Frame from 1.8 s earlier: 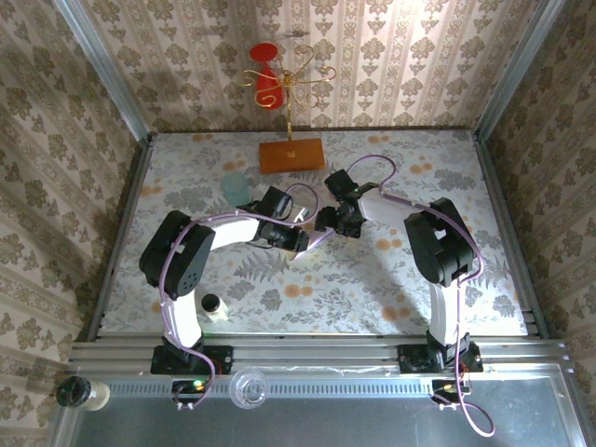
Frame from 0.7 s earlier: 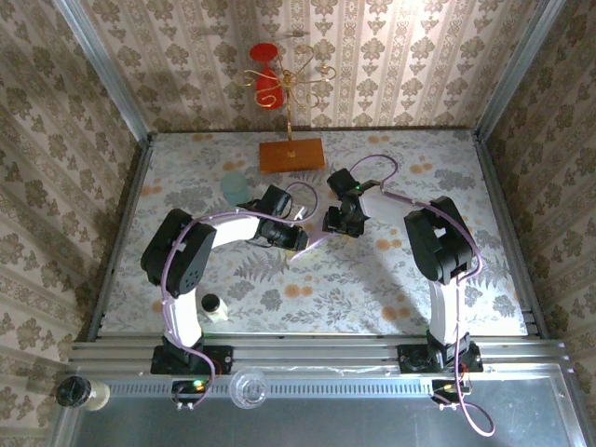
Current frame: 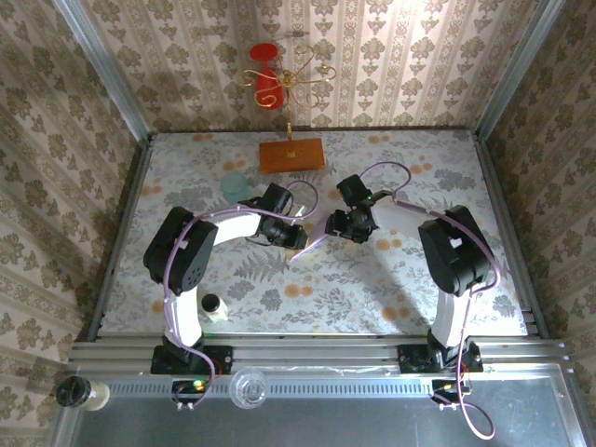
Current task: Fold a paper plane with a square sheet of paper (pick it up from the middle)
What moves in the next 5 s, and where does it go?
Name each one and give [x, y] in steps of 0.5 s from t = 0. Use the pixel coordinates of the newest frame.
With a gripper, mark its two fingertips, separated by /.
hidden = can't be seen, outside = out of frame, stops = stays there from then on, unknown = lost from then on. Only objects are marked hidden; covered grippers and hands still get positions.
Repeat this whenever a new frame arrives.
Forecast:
robot's left gripper: [301, 245]/[306, 246] [301, 245]/[306, 246] [301, 245]/[306, 246] [301, 245]/[306, 246] [301, 245]/[306, 246] [301, 245]/[306, 246] [297, 240]/[303, 241] [309, 240]/[312, 240] [314, 246]/[316, 246] stops
robot's right gripper: [332, 231]/[348, 236] [319, 231]/[322, 232] [313, 234]/[314, 235] [317, 234]/[317, 235] [320, 237]/[320, 237] stops

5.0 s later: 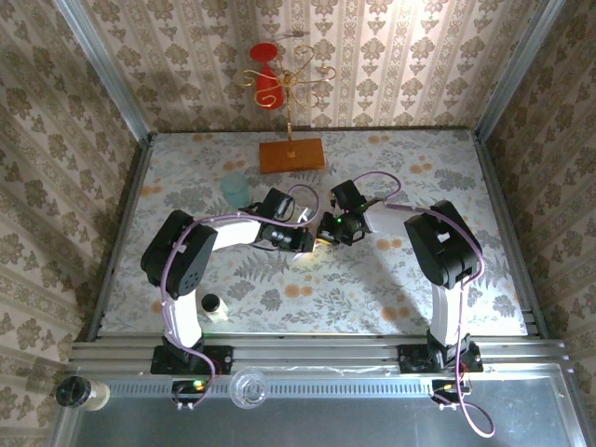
robot's left gripper: [312, 248]/[314, 248] [310, 247]/[312, 247] [308, 250]/[310, 251] [307, 249]/[309, 249] [307, 249]/[309, 249] [307, 240]/[312, 240] [300, 236]/[311, 238] stops
robot's right gripper: [320, 237]/[321, 238] [320, 237]/[321, 238] [319, 234]/[321, 235] [324, 225]/[326, 226] [323, 223]/[326, 225] [325, 225]/[328, 226] [325, 225]/[328, 226] [325, 225]/[328, 226] [322, 220]/[325, 221] [323, 222]/[326, 224] [316, 231]/[319, 232]

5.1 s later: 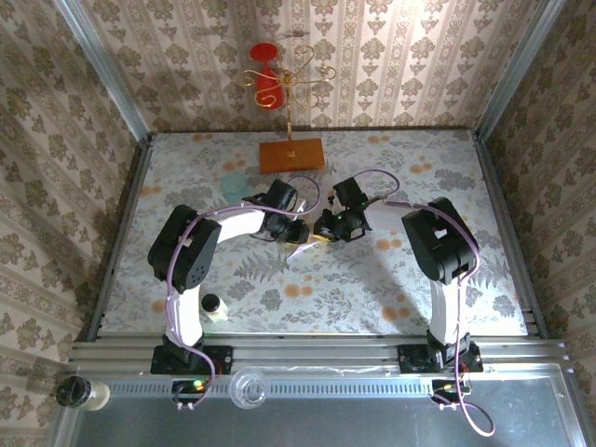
robot's left gripper: [302, 239]/[307, 240] [301, 238]/[307, 239] [299, 234]/[308, 235] [300, 243]/[311, 244] [300, 244]/[307, 245] [301, 244]/[305, 245] [301, 244]/[305, 245] [301, 244]/[305, 245] [297, 241]/[302, 241] [309, 245]/[310, 245] [310, 249]/[310, 249]

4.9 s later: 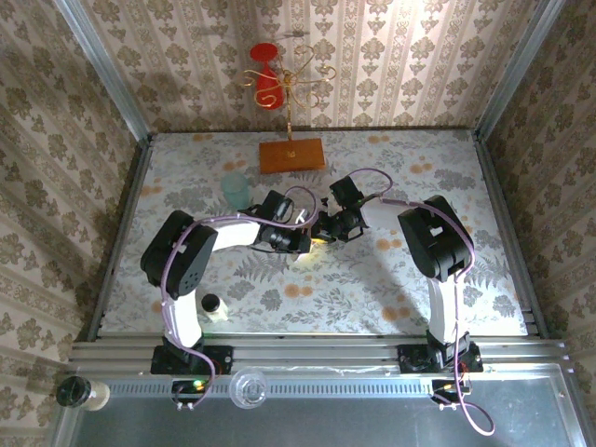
robot's left gripper: [310, 249]/[310, 249] [309, 249]/[309, 249] [307, 249]/[307, 249] [289, 262]/[289, 262] [302, 246]/[302, 246] [300, 252]/[301, 252] [300, 251]/[300, 251] [300, 251]/[300, 251] [305, 229]/[311, 228] [301, 234]/[311, 235] [301, 235]/[306, 236]
robot's right gripper: [313, 238]/[313, 238] [313, 238]/[314, 238] [314, 238]/[314, 239] [314, 238]/[315, 238] [307, 241]/[308, 241] [309, 235]/[311, 235] [318, 222]/[319, 223] stops

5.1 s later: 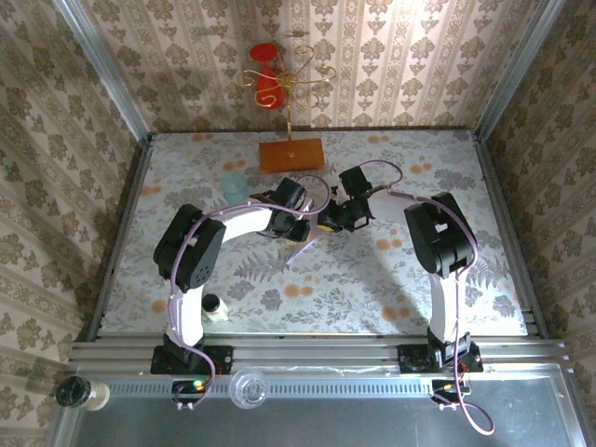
robot's left gripper: [301, 235]/[305, 236] [301, 235]/[305, 236] [302, 234]/[304, 235] [305, 238]/[307, 238] [304, 250]/[304, 250] [304, 250]/[304, 250] [304, 249]/[305, 250] [290, 217]/[304, 216] [250, 227]/[274, 222] [245, 232]/[270, 227] [246, 232]/[271, 228]
robot's right gripper: [319, 224]/[321, 225] [315, 229]/[317, 230] [316, 232]/[317, 233] [316, 233]/[317, 233] [316, 232]/[318, 233] [320, 225]/[322, 226] [340, 208]/[342, 209] [349, 196]/[358, 202] [309, 228]/[332, 233] stops

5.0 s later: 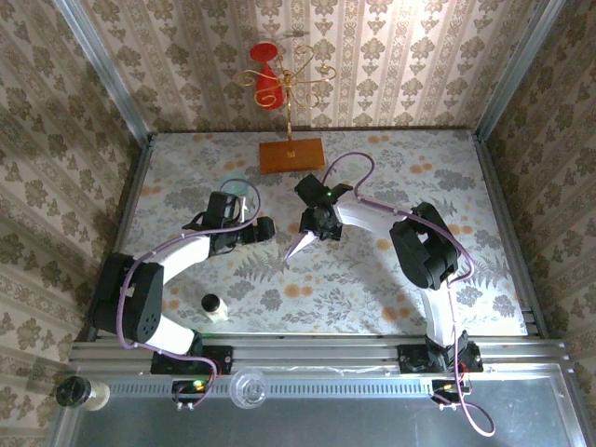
purple folded paper: [311, 235] [314, 237] [313, 226] [306, 228] [298, 230] [314, 237] [324, 239] [324, 238] [319, 236] [316, 235] [313, 236]
robot's left gripper: [246, 233]/[271, 228] [247, 234]/[272, 230] [242, 229]/[265, 223] [248, 225]/[270, 218] [253, 226]/[274, 218] [269, 234]/[288, 228] [297, 235]/[311, 231] [310, 230]/[312, 230] [298, 225]/[298, 224] [292, 231]/[293, 231] [293, 230]/[293, 230]
robot's right gripper: [310, 229]/[330, 232] [322, 234]/[330, 236] [323, 220]/[324, 220] [308, 228]/[308, 228] [312, 224]/[312, 224] [330, 236]/[330, 236] [337, 238]/[338, 238] [339, 237]/[339, 237] [340, 236]/[340, 236] [337, 231]/[338, 232] [329, 235]/[340, 238]

